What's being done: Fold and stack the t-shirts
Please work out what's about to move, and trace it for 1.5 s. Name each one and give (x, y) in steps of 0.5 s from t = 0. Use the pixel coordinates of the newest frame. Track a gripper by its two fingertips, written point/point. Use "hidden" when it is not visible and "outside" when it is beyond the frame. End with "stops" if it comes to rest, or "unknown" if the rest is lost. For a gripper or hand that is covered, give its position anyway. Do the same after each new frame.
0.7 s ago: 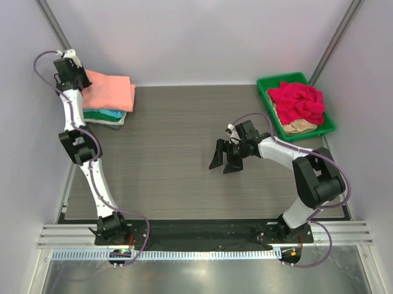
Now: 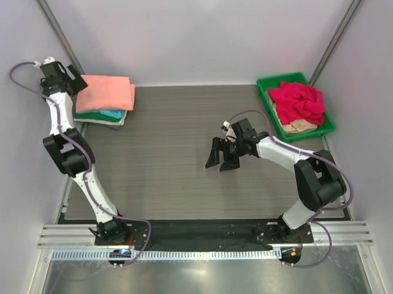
robot's left gripper: (66, 96)/(83, 85) (75, 107)/(85, 94) (79, 118)/(94, 102) (114, 161)/(129, 149)
robot's right gripper: (206, 166)/(220, 170) (208, 168)/(221, 171) (208, 166)/(222, 168) (211, 158)/(227, 162)

